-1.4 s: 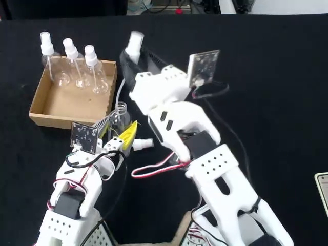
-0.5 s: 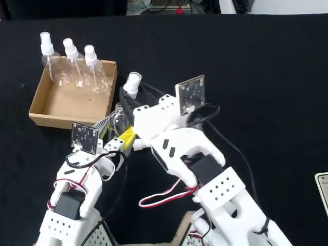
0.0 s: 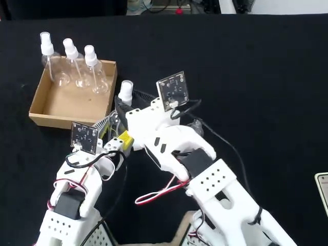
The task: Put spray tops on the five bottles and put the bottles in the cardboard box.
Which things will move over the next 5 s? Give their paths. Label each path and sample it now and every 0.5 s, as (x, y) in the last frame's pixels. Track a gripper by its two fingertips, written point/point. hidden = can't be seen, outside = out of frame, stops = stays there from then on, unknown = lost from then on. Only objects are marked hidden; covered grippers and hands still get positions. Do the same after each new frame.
clear plastic bottle: (118, 122) (120, 124) (122, 126) (124, 127) (124, 127) (124, 128) (123, 128) (124, 127) (103, 111) (63, 99) (56, 88)
white spray top: (125, 97) (126, 100) (127, 103) (128, 106) (127, 107) (127, 108) (127, 109) (127, 107) (101, 90) (50, 81) (44, 64)
left gripper: (113, 113)/(137, 122) (115, 115)/(139, 124) (117, 117)/(140, 126) (119, 118)/(142, 129) (119, 119)/(142, 129) (119, 119)/(142, 129) (119, 120)/(142, 130) (119, 119)/(142, 129) (94, 104)/(121, 104) (46, 90)/(78, 82) (42, 80)/(71, 73)
right gripper: (115, 96)/(131, 90) (118, 101)/(134, 93) (121, 106)/(136, 96) (124, 111)/(138, 99) (125, 102)/(137, 94) (127, 93)/(135, 89) (126, 91)/(132, 89) (129, 85)/(135, 83) (155, 93)/(160, 91) (160, 108)/(165, 106) (154, 114)/(160, 112)

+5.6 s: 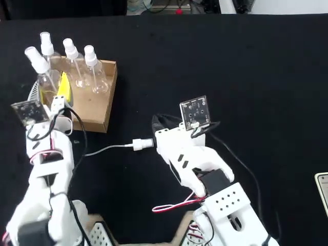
clear plastic bottle: (51, 86) (50, 86) (49, 85) (46, 88) (46, 90) (50, 93) (50, 93) (51, 95) (52, 97) stops
white spray top: (39, 63) (38, 62) (38, 61) (36, 64) (37, 67) (42, 71) (42, 72) (41, 75) (42, 78) stops
left gripper: (38, 80)/(64, 72) (38, 79)/(63, 71) (37, 78)/(62, 71) (32, 80)/(57, 73) (33, 82)/(57, 75) (35, 82)/(61, 75) (34, 81)/(62, 73) (34, 83)/(63, 75) (35, 88)/(64, 80) (36, 96)/(66, 88) (47, 107)/(76, 104)
right gripper: (153, 116)/(158, 114) (153, 116)/(158, 114) (153, 116)/(158, 114) (153, 116)/(158, 114) (153, 116)/(158, 114) (153, 116)/(158, 114) (153, 116)/(158, 114) (153, 116)/(158, 114) (154, 116)/(160, 114) (161, 114)/(166, 112) (186, 104)/(191, 103)

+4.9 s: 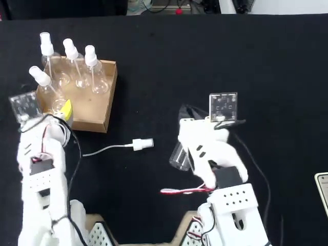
clear plastic bottle: (187, 145) (187, 145) (187, 145) (187, 145) (187, 145) (181, 145) (167, 149) (152, 154) (143, 157) (138, 159) (137, 158)
left gripper: (40, 104)/(70, 99) (75, 121)/(101, 121) (132, 131)/(155, 141) (167, 131)/(189, 144) (181, 131)/(204, 144) (185, 128)/(207, 139) (181, 126)/(200, 135) (169, 126)/(187, 135) (152, 133)/(170, 143) (138, 146)/(156, 161) (133, 148)/(153, 162)
right gripper: (181, 107)/(187, 105) (204, 96)/(210, 95) (228, 112)/(233, 110) (261, 154)/(267, 156) (263, 168)/(268, 170) (260, 170)/(265, 173) stops

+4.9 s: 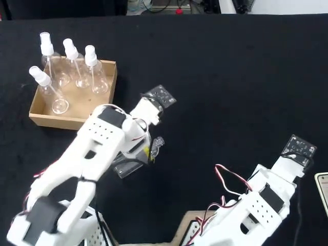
clear plastic bottle: (137, 158) (138, 159) (126, 159) (95, 158) (78, 159) (76, 155) (76, 155) (76, 156) (76, 156) (101, 138) (121, 124)
white spray top: hidden hidden hidden (134, 140) (134, 140) (134, 140) (134, 140) (134, 143) (135, 146) (150, 101) (162, 57)
left gripper: (132, 148)/(153, 161) (136, 148)/(154, 163) (125, 147)/(143, 161) (91, 144)/(114, 154) (68, 150)/(93, 154) (65, 146)/(91, 149) (66, 147)/(92, 149) (66, 148)/(92, 150) (66, 148)/(92, 150) (91, 131)/(116, 138) (112, 116)/(136, 127)
right gripper: (259, 172)/(264, 174) (259, 172)/(264, 174) (250, 165)/(257, 166) (227, 150)/(241, 148) (170, 127)/(187, 123) (141, 120)/(159, 115) (135, 132)/(152, 128) (132, 136)/(147, 133) (130, 136)/(142, 136) (146, 89)/(158, 89) (157, 44)/(170, 43)

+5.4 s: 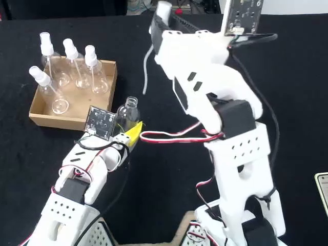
white spray top: (159, 27) (156, 24) (145, 24) (145, 23) (147, 24) (145, 29) (145, 30) (146, 33) (131, 55) (135, 80) (135, 93)
left gripper: (116, 112)/(142, 121) (115, 105)/(142, 113) (118, 103)/(145, 112) (119, 104)/(147, 112) stops
right gripper: (155, 13)/(169, 12) (152, 12)/(167, 12) (141, 14)/(157, 12) (140, 15)/(159, 14) (142, 17)/(162, 17) (140, 22)/(158, 19) (140, 21)/(157, 18) (141, 24)/(160, 22) (125, 49)/(141, 42) (130, 75)/(145, 70) (130, 89)/(144, 83)

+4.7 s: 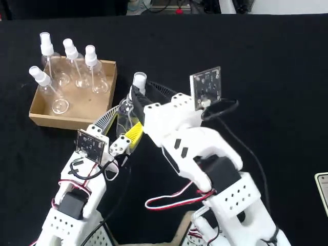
clear plastic bottle: (129, 117) (129, 117) (127, 117) (117, 112) (115, 111) (97, 103) (76, 93) (75, 90) (79, 88) (85, 91) (86, 92)
white spray top: (137, 90) (133, 95) (131, 93) (117, 88) (115, 87) (93, 81) (66, 74) (66, 69) (72, 63) (78, 65) (78, 67)
left gripper: (119, 105)/(147, 114) (119, 105)/(146, 115) (117, 105)/(144, 114) (105, 103)/(133, 108) (103, 102)/(130, 106) (83, 94)/(113, 95) (58, 85)/(91, 81) (58, 80)/(91, 77) (65, 79)/(95, 76) (72, 84)/(99, 81) (74, 86)/(100, 82)
right gripper: (132, 86)/(147, 81) (128, 91)/(142, 85) (134, 91)/(151, 82) (151, 95)/(168, 89) (178, 105)/(196, 104) (177, 113)/(193, 111) (168, 120)/(182, 117) stops

